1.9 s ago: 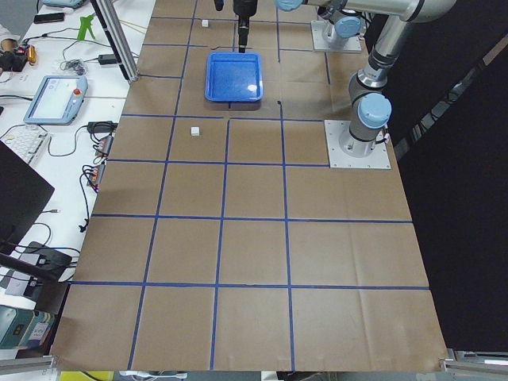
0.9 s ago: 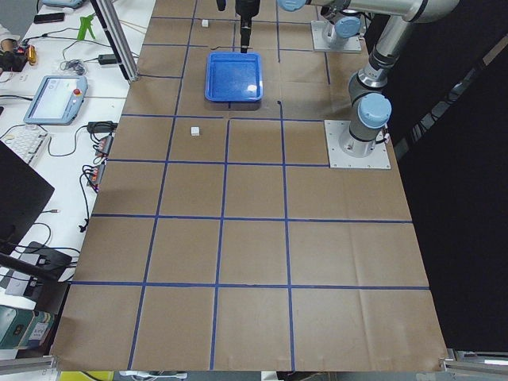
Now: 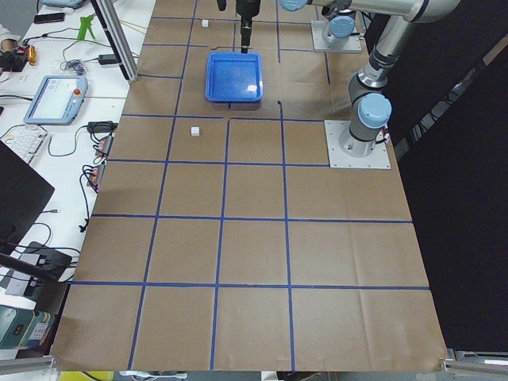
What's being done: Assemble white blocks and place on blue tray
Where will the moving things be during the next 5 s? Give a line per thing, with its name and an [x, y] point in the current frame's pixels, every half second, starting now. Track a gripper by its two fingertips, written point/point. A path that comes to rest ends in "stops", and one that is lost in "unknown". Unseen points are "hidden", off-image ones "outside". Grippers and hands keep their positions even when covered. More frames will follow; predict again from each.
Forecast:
small white block: [195, 131] [195, 131] [195, 131] [195, 131] [195, 131] [195, 130] [195, 130] [200, 122] [213, 105] [227, 87] [236, 76]
robot's left gripper: [243, 55]/[243, 39] [233, 75]/[232, 58] [211, 108]/[210, 91] [202, 131]/[201, 115] [197, 140]/[197, 124] [195, 139]/[195, 124] [197, 137]/[197, 129] [196, 129]/[197, 123] [211, 92]/[214, 87] [235, 78]/[241, 75] [231, 79]/[238, 78]
robot's right gripper: outside outside outside outside [210, 12]/[194, 12] [213, 22]/[197, 22] [214, 25]/[200, 26] [211, 27]/[203, 27] [207, 23]/[201, 23] [204, 11]/[198, 10] outside

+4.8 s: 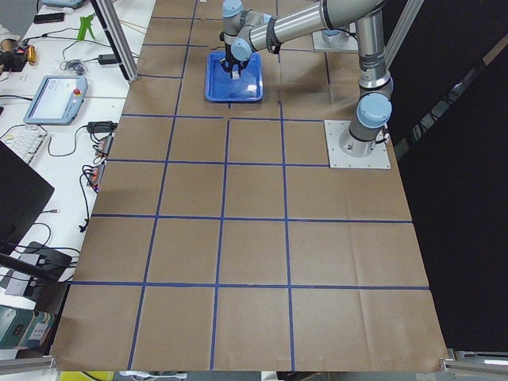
small white block: hidden hidden hidden [229, 4] hidden hidden hidden [228, 56] [233, 67] [236, 71] [237, 72]
robot's left gripper: [233, 78]/[240, 77] [230, 84]/[237, 83] [233, 82]/[240, 82] [233, 82]/[245, 81] [233, 75]/[249, 73] [242, 62]/[261, 55] [245, 53]/[260, 42] [248, 52]/[252, 38] [247, 53]/[249, 38] [245, 56]/[246, 41] [244, 57]/[245, 41]
robot's right gripper: [208, 2]/[202, 2] outside [235, 3]/[228, 3] [234, 8]/[228, 8] [234, 9]/[227, 9] [230, 15]/[224, 15] [229, 38]/[222, 37] [233, 61]/[226, 61] [238, 70]/[231, 70] [241, 74]/[235, 74] [243, 76]/[236, 76]

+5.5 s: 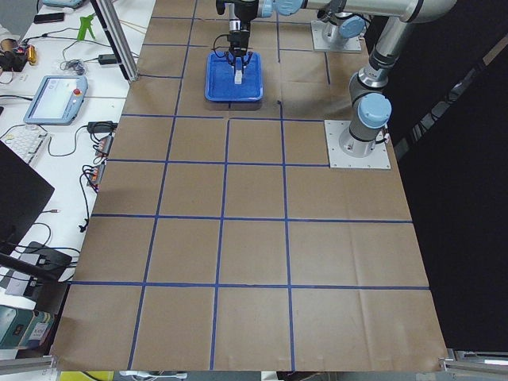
robot's right gripper: [243, 76]/[237, 76] [242, 76]/[236, 76] [242, 77]/[236, 76] [243, 77]/[236, 76] [243, 77]/[236, 76] [243, 77]/[236, 76] [243, 76]/[235, 76] [243, 76]/[235, 76] [243, 75]/[233, 75] [242, 63]/[225, 62] [240, 43]/[226, 38]

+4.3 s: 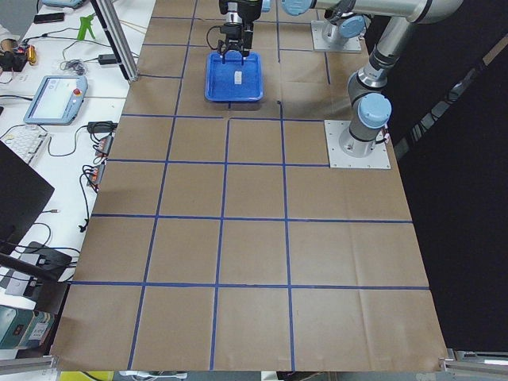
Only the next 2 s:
robot's right gripper: [243, 69]/[226, 67] [241, 50]/[226, 47] [237, 27]/[228, 19] outside outside

